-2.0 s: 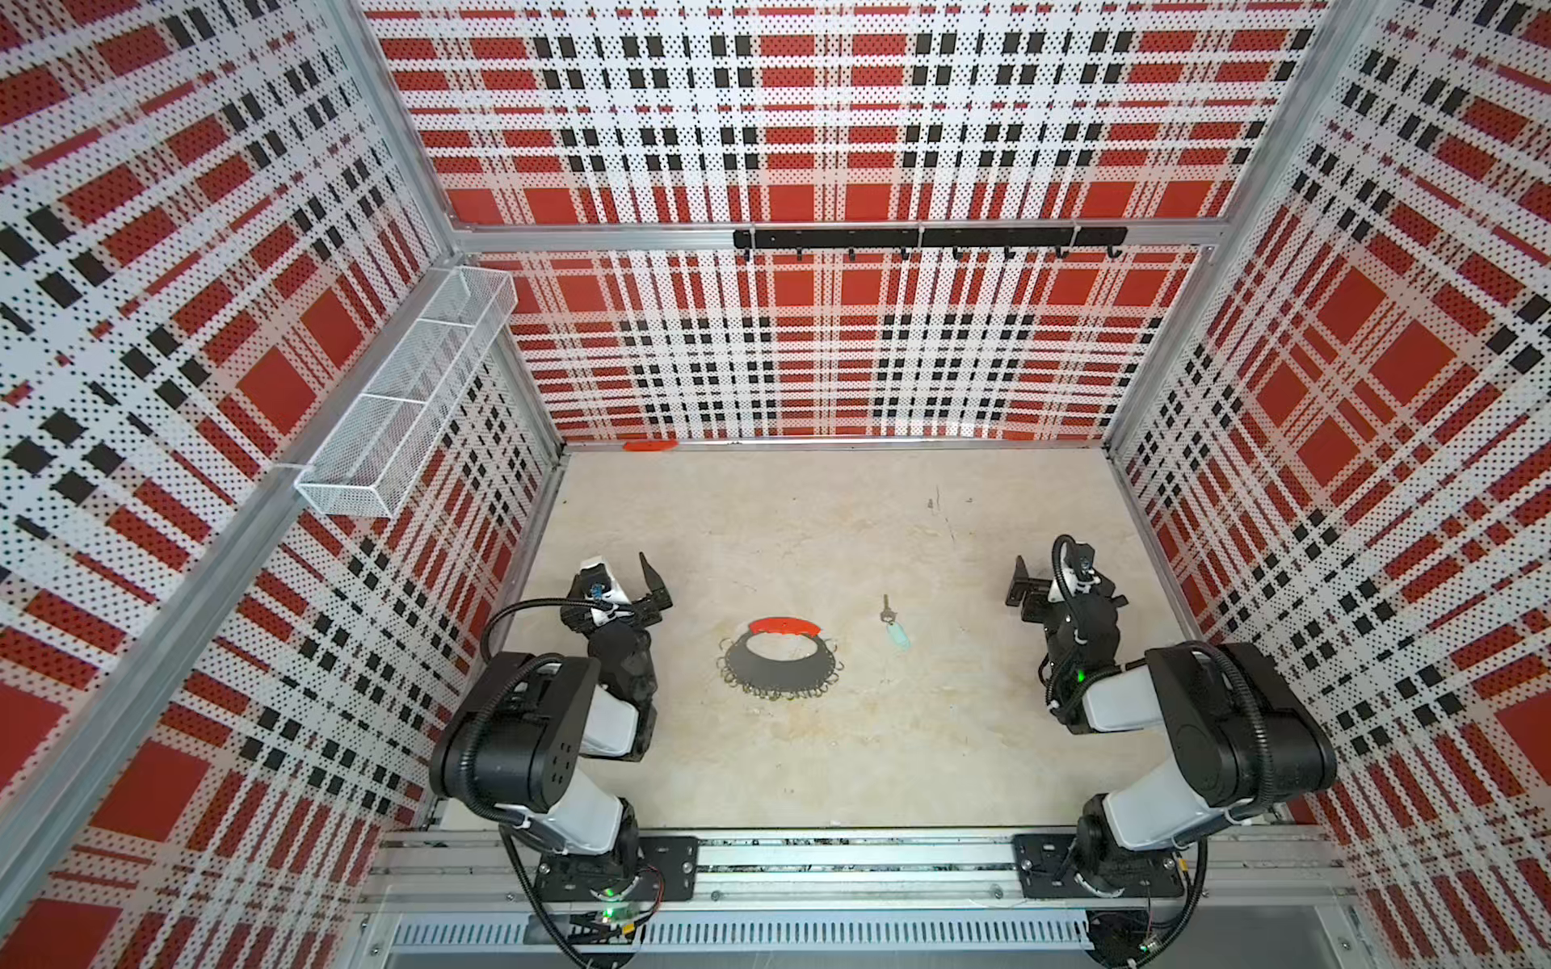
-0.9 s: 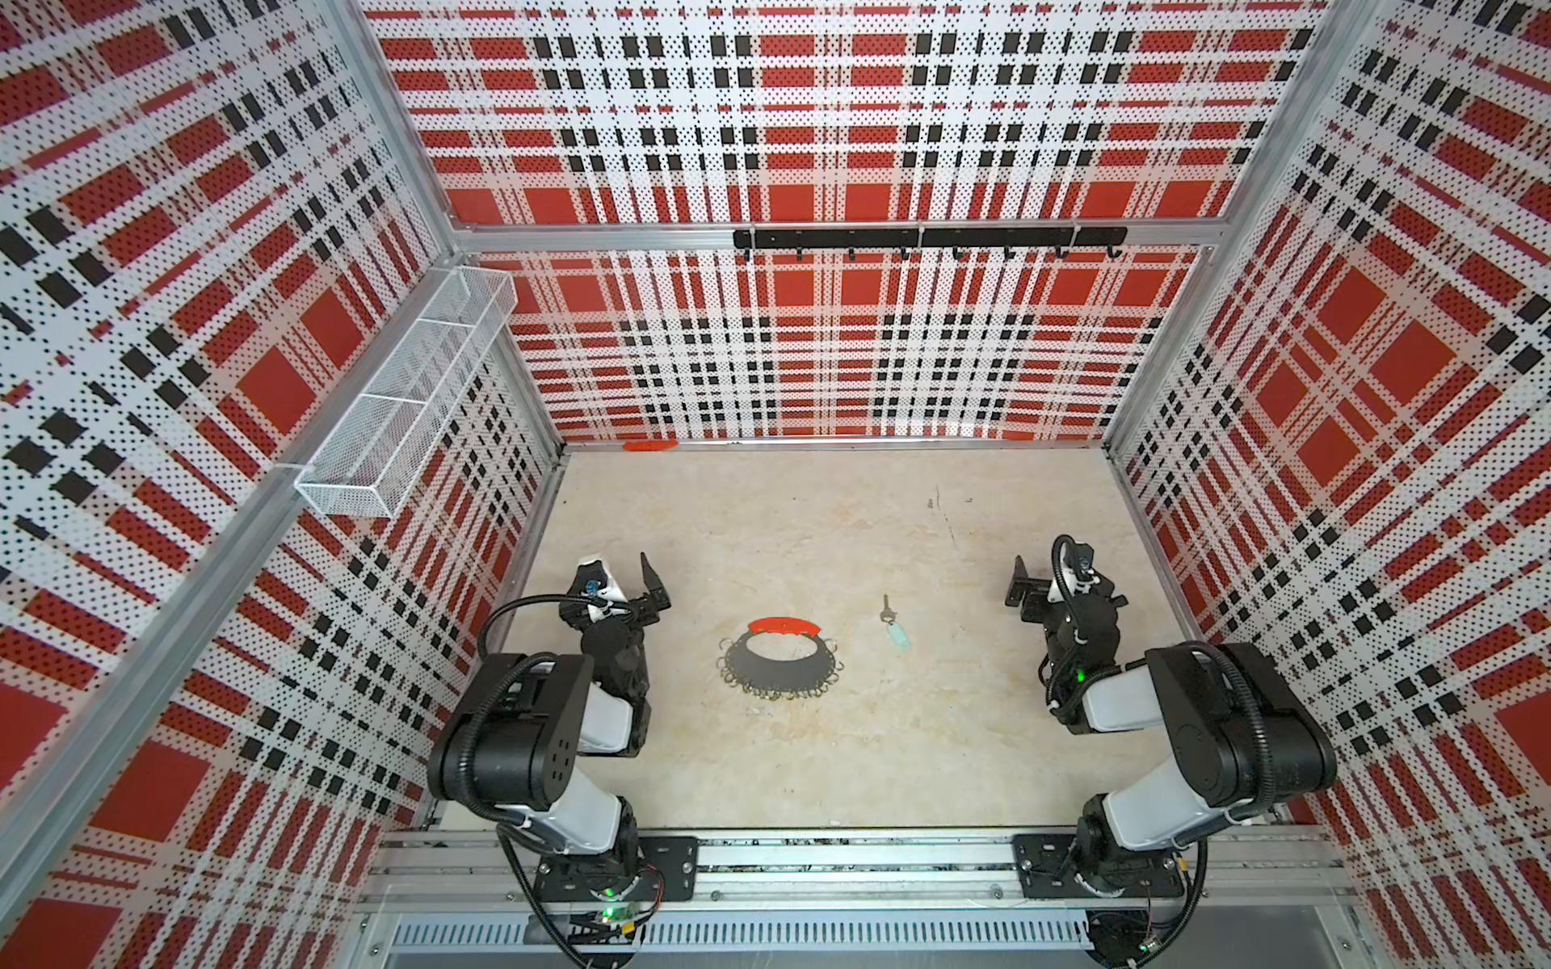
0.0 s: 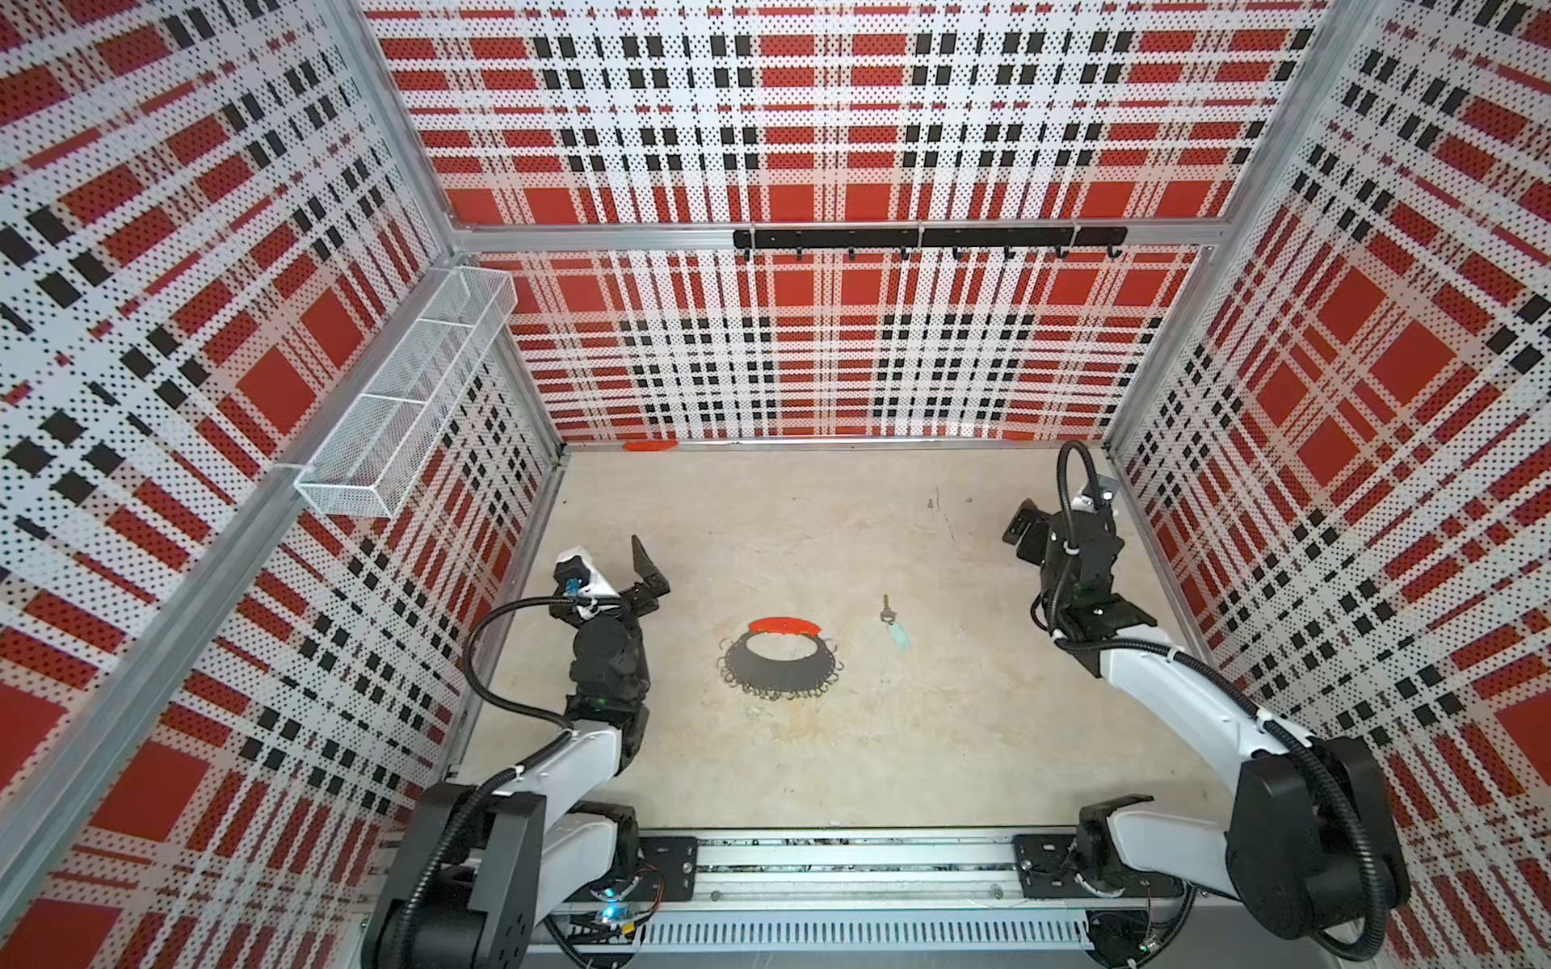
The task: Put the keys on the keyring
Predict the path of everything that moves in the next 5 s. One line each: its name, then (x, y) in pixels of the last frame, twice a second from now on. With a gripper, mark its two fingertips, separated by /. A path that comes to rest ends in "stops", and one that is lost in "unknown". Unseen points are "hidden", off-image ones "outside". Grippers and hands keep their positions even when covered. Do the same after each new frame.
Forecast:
grey keyring plate with red handle: (780, 659) (780, 659) (780, 659) (780, 659) (780, 659) (780, 659) (787, 647) (805, 627) (857, 603) (846, 585) (842, 574)
robot's left gripper: (577, 564)/(637, 540) (730, 532)/(789, 527) (678, 563)/(738, 540) (548, 606)/(588, 558) (577, 568)/(632, 528) (567, 573)/(625, 541) (554, 577)/(614, 543) (669, 574)/(730, 553) (771, 550)/(818, 546) (769, 537)/(805, 541) (796, 543)/(824, 551)
robot's right gripper: (1031, 503)/(1092, 528) (978, 571)/(1031, 591) (970, 575)/(1012, 594) (862, 583)/(884, 577) (833, 623)/(847, 617) (825, 643)/(836, 638) (829, 640)/(831, 639) (844, 625)/(846, 624) (865, 571)/(866, 570) (870, 554)/(871, 553) (856, 548)/(856, 547)

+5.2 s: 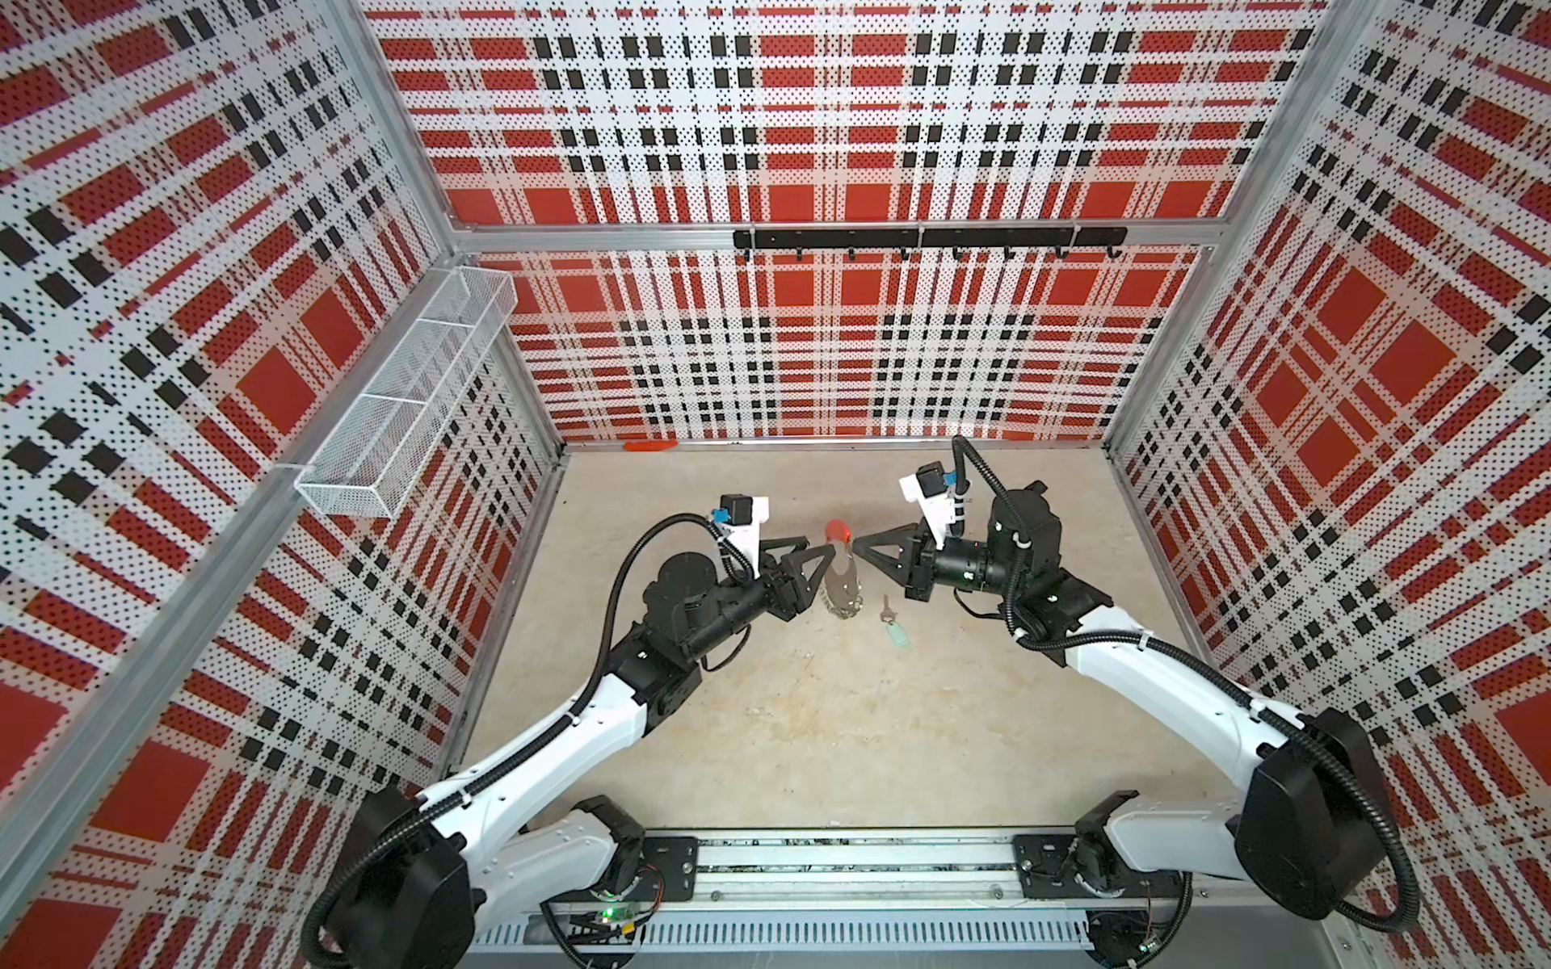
grey keyring plate with red handle: (841, 569) (846, 573) (853, 586) (834, 579) (802, 609) (798, 616) (789, 622) stops
robot's left gripper: (807, 541)/(833, 551) (827, 543)/(847, 552) (834, 540)/(849, 548) (823, 563)/(823, 563) (801, 586)/(801, 586) (786, 599)/(787, 599) (809, 575)/(809, 575) (789, 581)/(825, 586) (728, 570)/(760, 565) (730, 579)/(759, 574) (734, 584)/(765, 580)
robot's right gripper: (855, 546)/(855, 545) (852, 546)/(853, 545) (851, 543)/(851, 542) (844, 563)/(849, 549) (857, 577)/(874, 565) (859, 589)/(875, 579) (862, 603)/(880, 594) (871, 605)/(890, 600) (834, 595)/(846, 596) stops

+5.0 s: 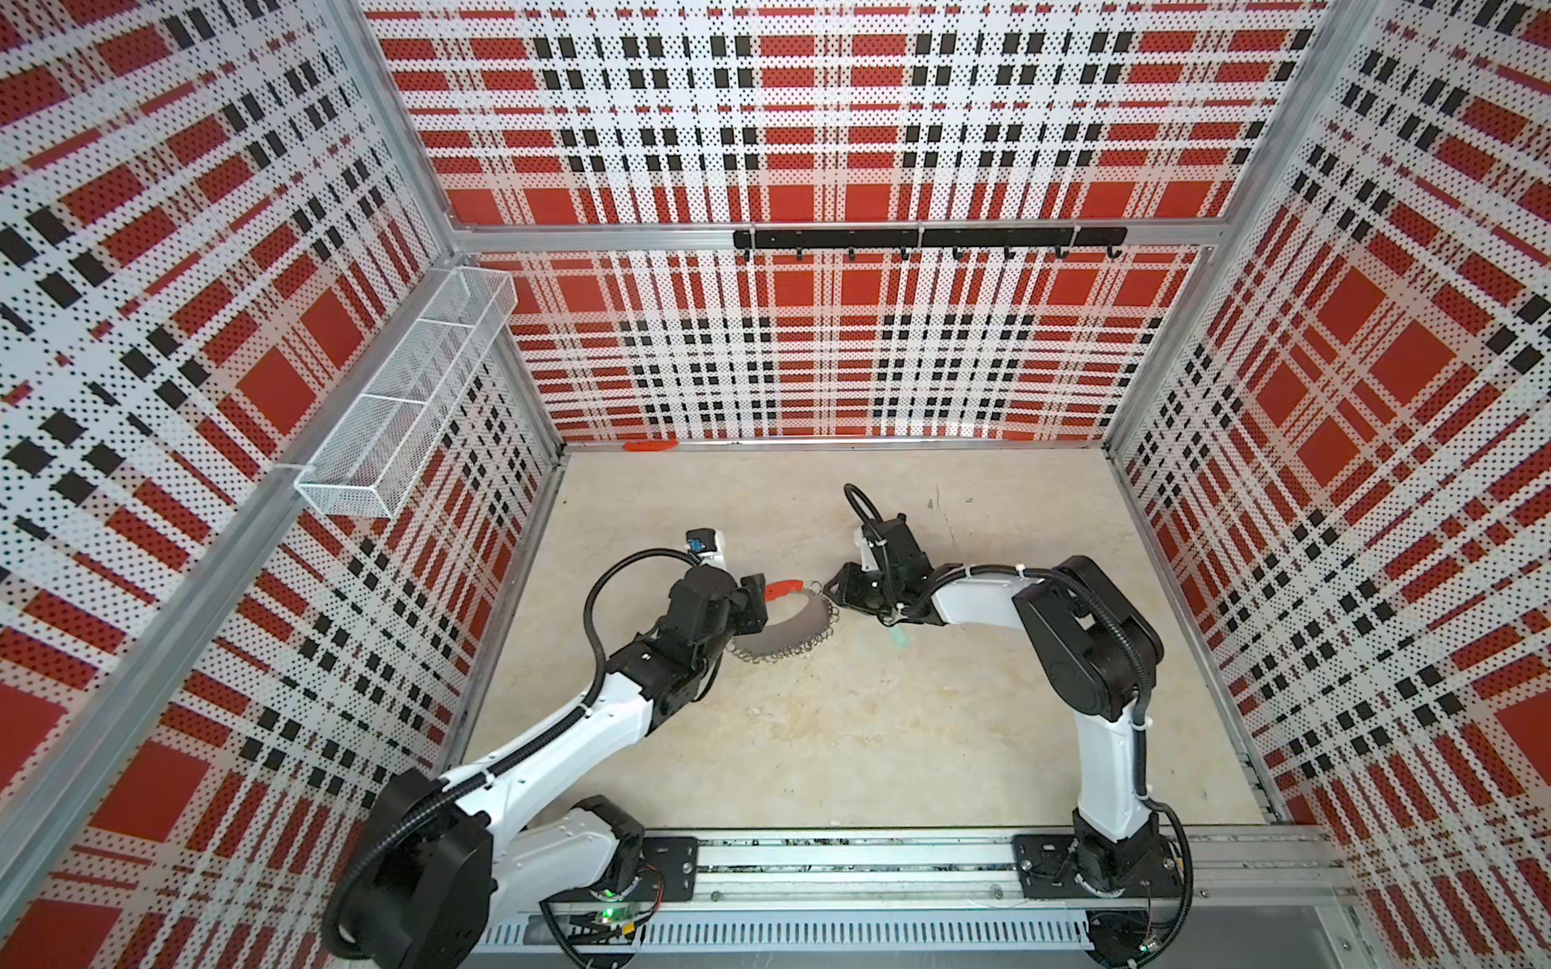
grey keyring plate with red handle: (783, 620) (783, 620) (783, 620) (783, 620) (783, 620) (783, 620) (786, 619) (815, 610) (877, 591) (853, 555) (822, 499)
robot's left gripper: (734, 584)/(765, 580) (839, 582)/(876, 586) (835, 585)/(872, 590) (822, 590)/(850, 595) (823, 592)/(844, 595) (819, 594)/(833, 596) (824, 596)/(824, 596) (834, 583)/(834, 583) (858, 561)/(858, 561) (867, 521)/(867, 522) (833, 467)/(834, 467)
robot's right gripper: (827, 588)/(839, 592) (933, 570)/(952, 575) (946, 582)/(964, 588) (941, 576)/(957, 581) (940, 578)/(954, 583) (940, 576)/(953, 580) (941, 575)/(954, 579) (943, 574)/(957, 578) (969, 540)/(983, 542) (938, 514)/(953, 516) (904, 452)/(915, 452)

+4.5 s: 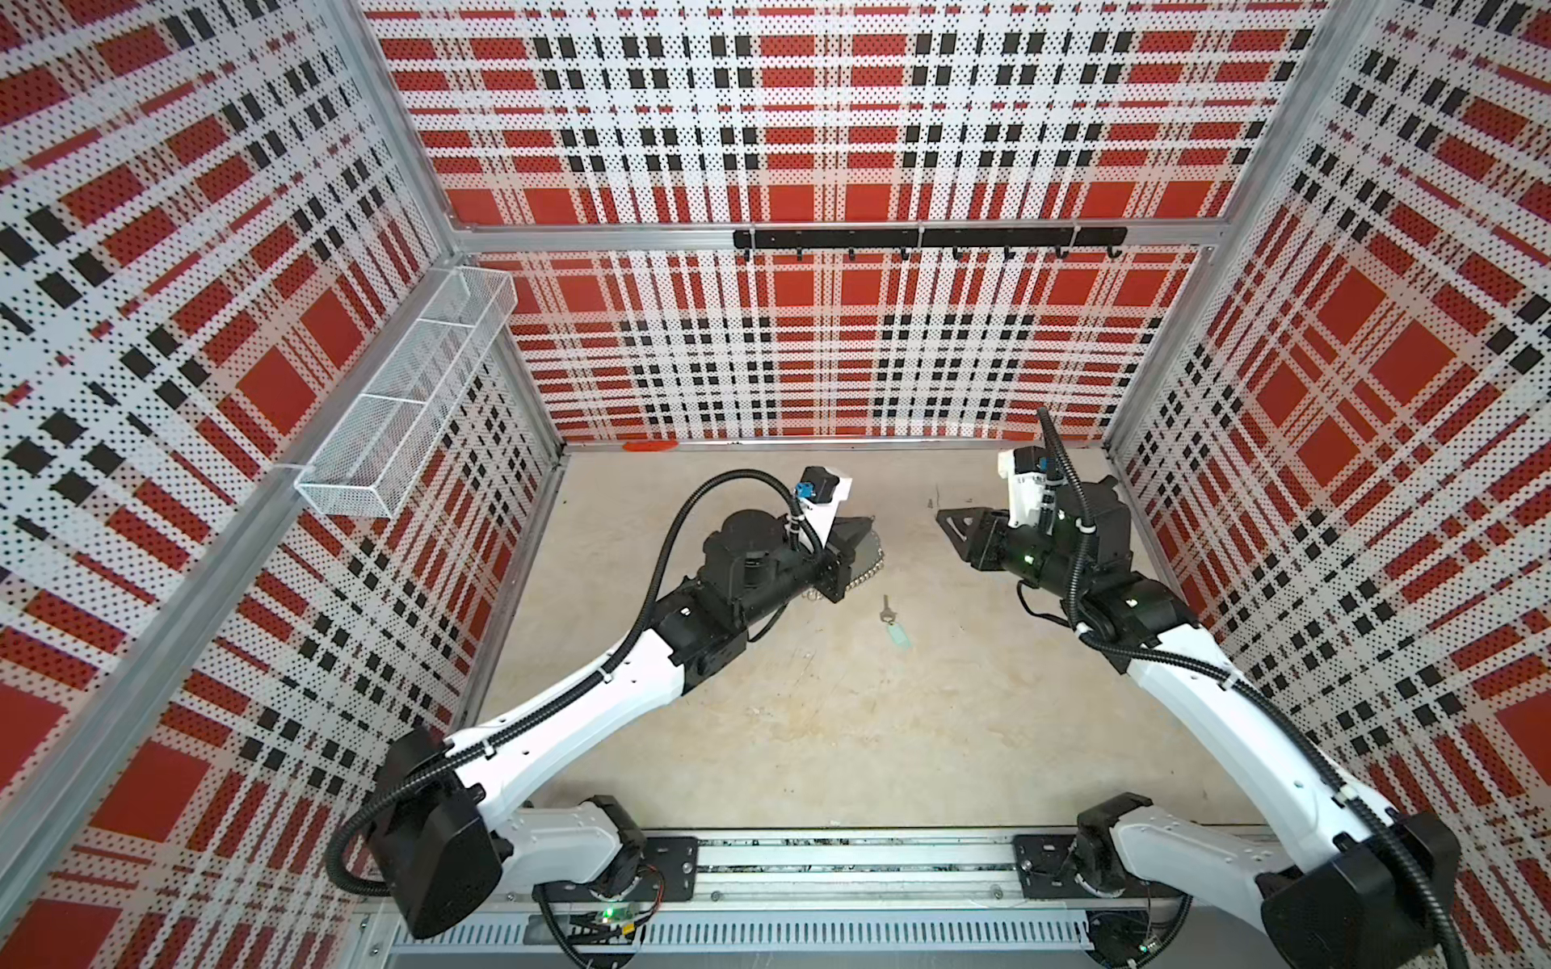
grey keyring plate with red handle: (853, 555) (822, 499) (820, 484) (843, 492) (855, 483) (844, 486) (838, 500) (847, 492) (860, 475) (843, 491) (842, 501)
robot's left gripper: (867, 521)/(867, 522) (833, 467)/(834, 467) (831, 441)/(831, 441) (830, 435)/(830, 435) (832, 427)/(832, 427) (832, 427)/(832, 427) (831, 424)/(831, 425) (760, 410)/(801, 415) (665, 457)/(719, 443) (738, 442)/(769, 442) (792, 439)/(805, 440)
robot's right gripper: (939, 514)/(953, 516) (904, 452)/(915, 452) (870, 433)/(879, 432) (855, 429)/(859, 426) (852, 427)/(853, 423) (846, 427)/(846, 423) (842, 426)/(842, 425) (846, 443)/(846, 443) (860, 425)/(860, 424) (849, 436)/(848, 436) (858, 439)/(858, 438)

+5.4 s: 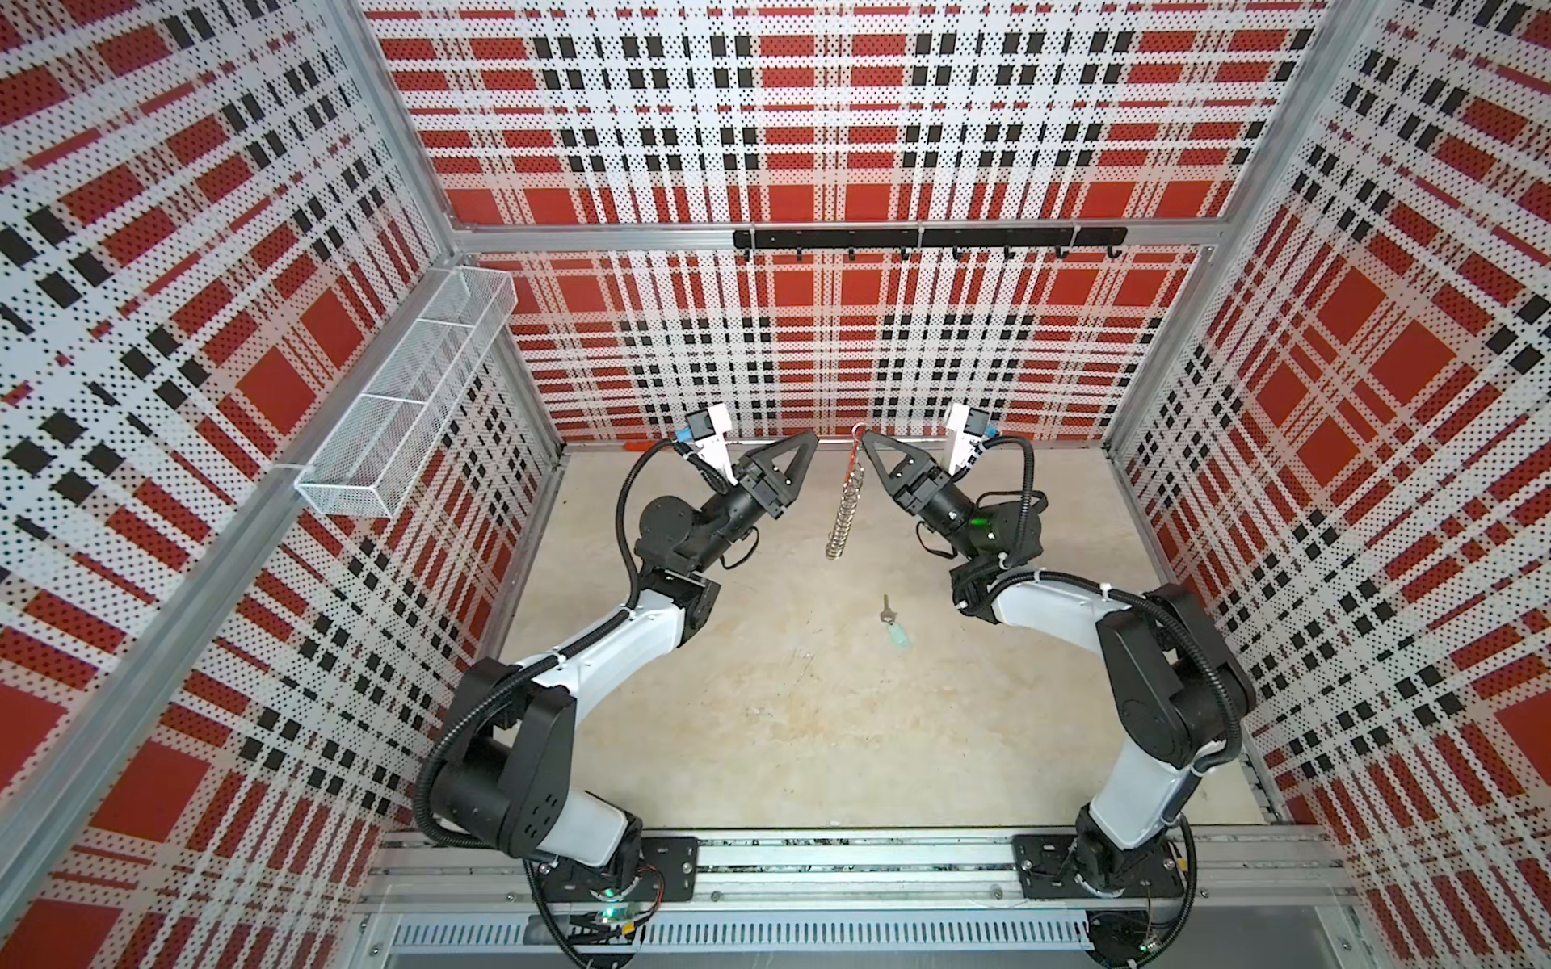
robot's left gripper: (809, 435)/(815, 437) (821, 447)/(825, 448) (835, 455)/(838, 455) (826, 448)/(830, 449) (826, 447)/(826, 447) (834, 451)/(835, 451) (838, 455)/(839, 455) (845, 465)/(845, 465) (845, 462)/(845, 462) (836, 448)/(849, 459) (803, 451)/(811, 455)
robot's right gripper: (865, 435)/(864, 435) (849, 441)/(849, 441) (845, 444)/(845, 444) (838, 451)/(838, 451) (834, 453)/(833, 453) (858, 445)/(863, 441) (851, 463)/(856, 456) (848, 467)/(848, 467) (846, 467)/(846, 466) (845, 470)/(846, 469) (868, 444)/(868, 444)

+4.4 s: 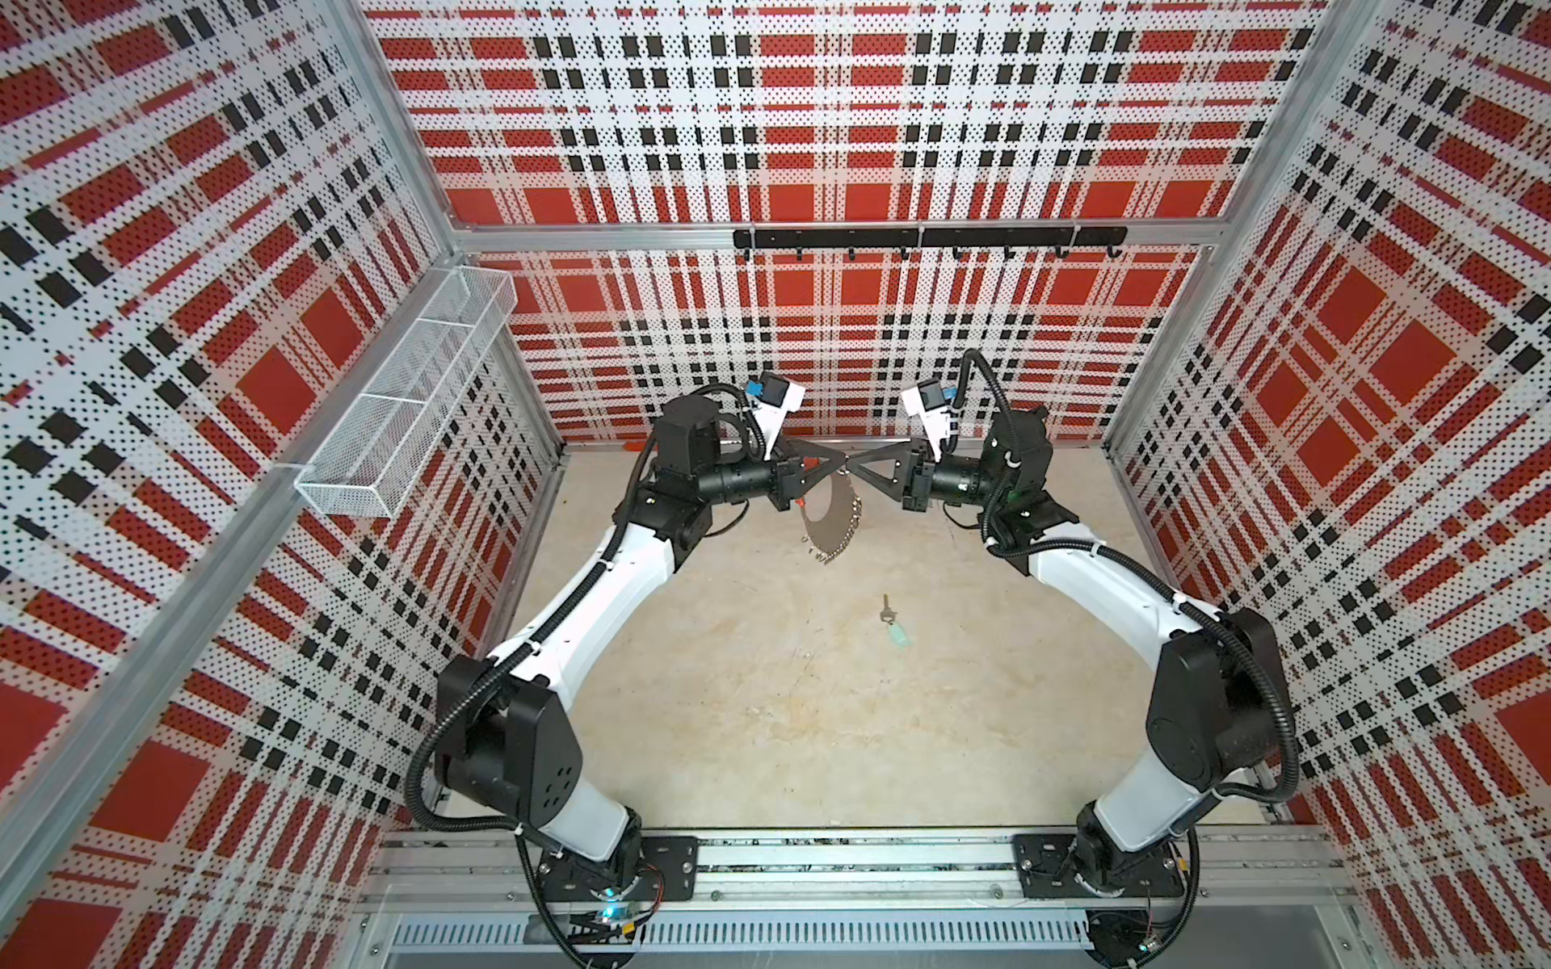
grey keyring plate with red handle: (829, 511) (845, 508) (860, 504) (841, 497) (836, 497) (836, 500) (836, 513) (812, 523) (805, 532) (784, 514) (800, 586)
robot's left gripper: (844, 458)/(845, 459) (789, 455)/(798, 457) (819, 447)/(824, 452) (825, 448)/(828, 452) (832, 452)/(835, 456) (834, 452)/(834, 452) (831, 457)/(831, 457) (805, 469)/(805, 469) (785, 482)/(785, 482) (776, 482)/(781, 480) (766, 484)/(766, 484)
robot's right gripper: (846, 465)/(846, 464) (862, 456)/(863, 455) (861, 447)/(860, 446) (851, 450)/(850, 449) (846, 448)/(845, 448) (842, 450)/(841, 450) (860, 460)/(858, 455) (940, 509)/(975, 512) (898, 606)/(918, 603) (881, 621)/(898, 616) (881, 618)/(893, 615)

